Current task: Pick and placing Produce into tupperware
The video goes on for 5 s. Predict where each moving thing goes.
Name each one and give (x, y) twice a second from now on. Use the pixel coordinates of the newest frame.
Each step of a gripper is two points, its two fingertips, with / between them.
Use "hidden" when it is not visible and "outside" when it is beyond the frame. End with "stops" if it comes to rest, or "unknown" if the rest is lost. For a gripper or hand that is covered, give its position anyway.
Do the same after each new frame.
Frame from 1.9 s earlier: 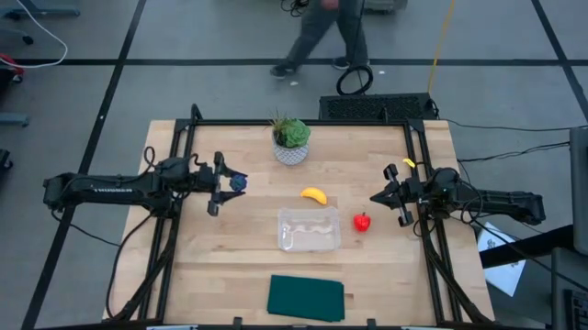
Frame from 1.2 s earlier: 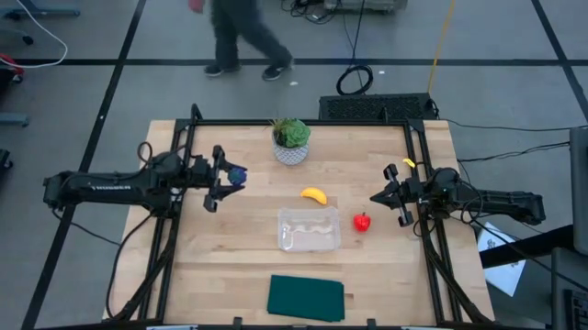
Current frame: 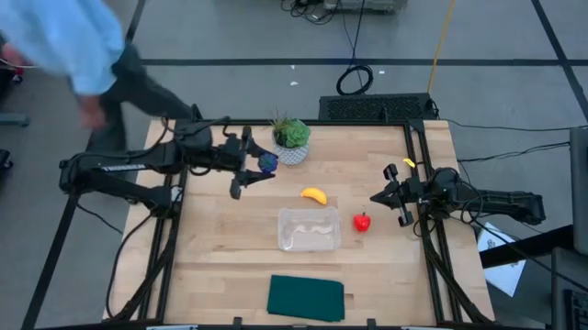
purple toy grapes: (267, 163) (288, 161) (292, 161) (299, 167) (305, 173) (309, 183) (311, 200) hidden (305, 207) hidden hidden
robot's left gripper: (278, 157)/(276, 174) (297, 156)/(294, 173) (301, 156)/(298, 174) (299, 160)/(296, 176) (312, 164)/(310, 179) (311, 179)/(310, 194) (311, 196)/(310, 210) (298, 191)/(299, 205) (303, 198)/(304, 213) (305, 207)/(306, 221) (307, 214)/(308, 228)

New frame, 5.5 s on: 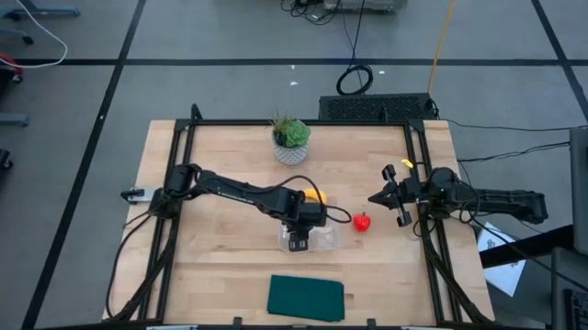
robot's left gripper: (305, 218)/(305, 232) (304, 223)/(304, 237) (304, 225)/(303, 239) stops

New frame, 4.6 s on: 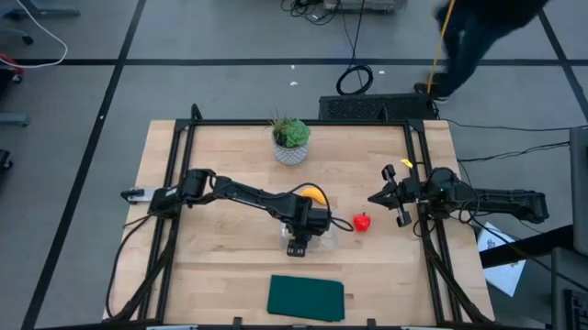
robot's left gripper: (304, 227)/(302, 243) (303, 226)/(301, 242) (303, 221)/(301, 238) (301, 219)/(299, 233) (301, 217)/(300, 224) (300, 220)/(300, 221) (300, 221)/(300, 222) (296, 206)/(296, 206) (288, 176)/(288, 176) (278, 157)/(278, 157) (260, 149)/(260, 149)

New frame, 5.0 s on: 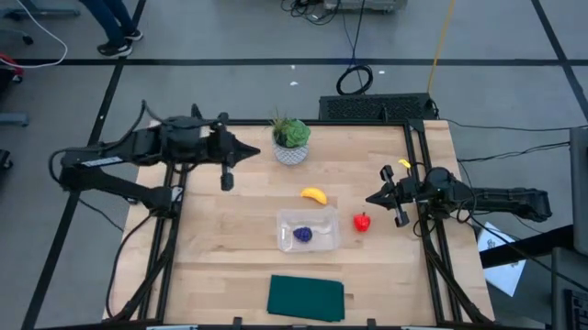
robot's left gripper: (260, 149)/(260, 149) (245, 151)/(245, 151) (245, 159)/(245, 159) (250, 170)/(250, 170) (239, 171)/(239, 171) (240, 181)/(240, 181) stops
robot's right gripper: (367, 200)/(367, 200) (367, 200)/(367, 200) (367, 200)/(367, 200) (366, 198)/(366, 198) (366, 198)/(366, 198) (366, 198)/(366, 198) (366, 198)/(366, 198) (366, 198)/(366, 198) (366, 198)/(366, 198) (366, 198)/(366, 198) (364, 185)/(364, 183)

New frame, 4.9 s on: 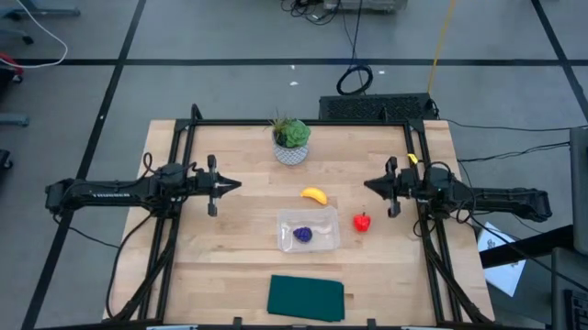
robot's right gripper: (365, 185)/(365, 184) (362, 183)/(363, 172) (348, 182)/(349, 169) (336, 177)/(338, 166) (328, 179)/(332, 164) (318, 178)/(323, 162) (313, 180)/(318, 164) (311, 178)/(316, 162) (312, 185)/(315, 168) (309, 190)/(312, 173) (309, 193)/(312, 177)

